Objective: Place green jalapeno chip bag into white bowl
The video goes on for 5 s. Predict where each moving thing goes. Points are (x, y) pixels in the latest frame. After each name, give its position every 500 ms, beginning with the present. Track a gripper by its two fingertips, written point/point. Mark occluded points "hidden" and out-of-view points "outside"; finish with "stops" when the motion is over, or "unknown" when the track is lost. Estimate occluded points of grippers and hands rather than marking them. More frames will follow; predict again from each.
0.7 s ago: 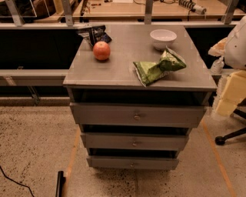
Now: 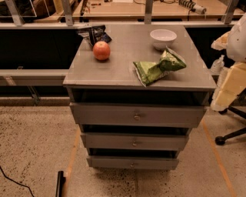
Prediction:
green jalapeno chip bag: (159, 67) (159, 67) (159, 67) (159, 67) (158, 67) (155, 67) (161, 63) (169, 52) (170, 42) (169, 29) (171, 13)
robot gripper: (214, 108)/(212, 46) (204, 89)/(201, 39) (191, 83)/(189, 39) (179, 81)/(180, 43) (169, 76)/(177, 47) (166, 72)/(170, 57) (171, 60)/(173, 51) (178, 49)/(180, 39) (178, 38)/(180, 30) (176, 26)/(178, 18) (179, 10)/(180, 4)

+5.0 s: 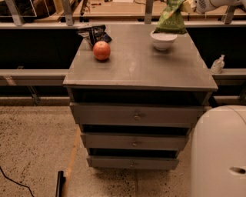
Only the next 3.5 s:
green jalapeno chip bag: (171, 13) (174, 13) (174, 17) (172, 21) (171, 23) (170, 25) (171, 26) (173, 27)
robot gripper: (179, 10)/(180, 4) (181, 9)/(182, 4) (180, 14)/(181, 9) (177, 20)/(179, 13) (171, 24)/(176, 13) (165, 28)/(174, 12) (164, 25)/(175, 8) (165, 19)/(178, 3)

